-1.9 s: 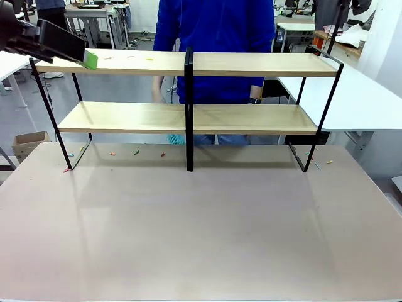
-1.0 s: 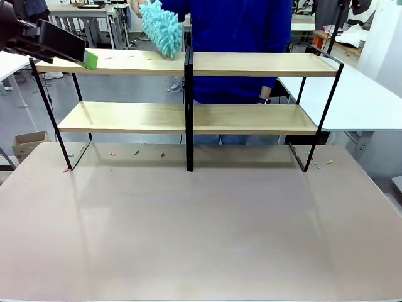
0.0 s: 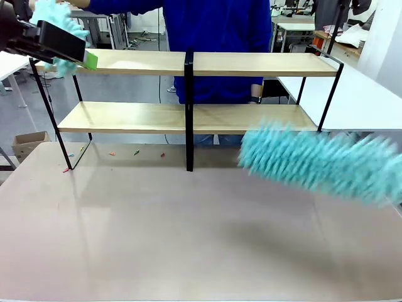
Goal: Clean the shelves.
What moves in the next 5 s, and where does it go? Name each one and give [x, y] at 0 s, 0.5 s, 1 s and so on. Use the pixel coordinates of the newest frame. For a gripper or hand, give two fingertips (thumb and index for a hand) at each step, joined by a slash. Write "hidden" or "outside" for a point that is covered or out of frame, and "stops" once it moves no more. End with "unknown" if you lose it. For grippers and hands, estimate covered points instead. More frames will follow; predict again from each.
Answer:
turquoise microfiber duster with handle: [352, 169] [299, 215] [284, 202] [239, 200] [194, 188] [179, 166] [176, 161] [169, 159] [157, 159] [137, 162] [122, 171]
turquoise fluffy duster: [60, 35] [134, 41] [187, 133] [191, 136] [195, 138] hidden hidden hidden hidden hidden [193, 135]
hand on the left: [45, 2]/[35, 8] [103, 28]/[100, 40] [162, 107]/[157, 115] [170, 123]/[166, 130] [177, 134]/[173, 141] [181, 121]/[179, 129] outside outside outside outside outside
hand on the right: [248, 123]/[249, 133] [246, 128]/[246, 137] [243, 130]/[243, 138] outside outside outside outside outside outside outside outside
robot's right gripper: outside [367, 234]/[367, 237] [314, 217]/[311, 218] [246, 219]/[242, 221] [223, 210]/[220, 211] [196, 187]/[192, 188] [191, 180]/[187, 180] [180, 179]/[176, 179] [166, 178]/[162, 178] [145, 180]/[141, 180] [141, 190]/[137, 190]

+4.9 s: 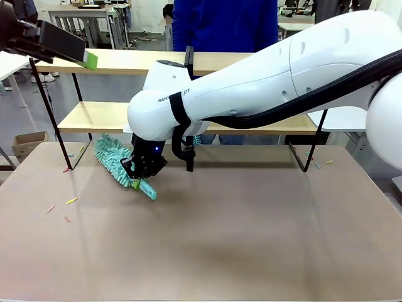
turquoise microfiber duster with handle: [121, 165] [125, 191] [138, 192] [159, 189] [200, 194] [214, 183] [334, 73] hidden hidden hidden hidden
yellow paper clip: [72, 201] [72, 214] [70, 221] [68, 225] stops
robot's right gripper: [139, 186]/[135, 186] [163, 200]/[161, 201] [187, 198]/[186, 200] [219, 207]/[218, 209] [262, 220]/[261, 222] [271, 218]/[271, 221] outside outside outside outside outside

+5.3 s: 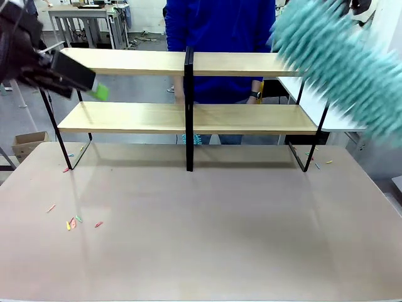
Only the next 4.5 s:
turquoise microfiber duster with handle: [349, 72] [294, 182] [278, 198] [278, 210] [283, 213] stops
turquoise fluffy duster: [191, 134] [191, 134] [191, 134] [189, 134] [186, 134] [182, 134] [178, 134] stops
hand on the left: [185, 112]/[182, 120] [185, 112]/[182, 120] [185, 112]/[182, 120] [184, 112]/[180, 119] [181, 111]/[177, 119] [177, 110]/[173, 119] [172, 111]/[168, 119] [168, 111]/[164, 120] stops
hand on the right: [244, 111]/[244, 121] [244, 111]/[244, 121] [244, 111]/[244, 121] [243, 111]/[244, 121] [241, 111]/[241, 121] [236, 111]/[237, 121] [232, 111]/[233, 120] stops
robot's left gripper: [105, 95]/[73, 92] [64, 121]/[68, 135] [43, 149]/[52, 169] [45, 136]/[57, 156] stops
robot's right gripper: outside [357, 196]/[358, 199] [327, 206]/[327, 210] [332, 213]/[333, 218] [347, 197]/[352, 214] [390, 199]/outside [401, 190]/outside stops

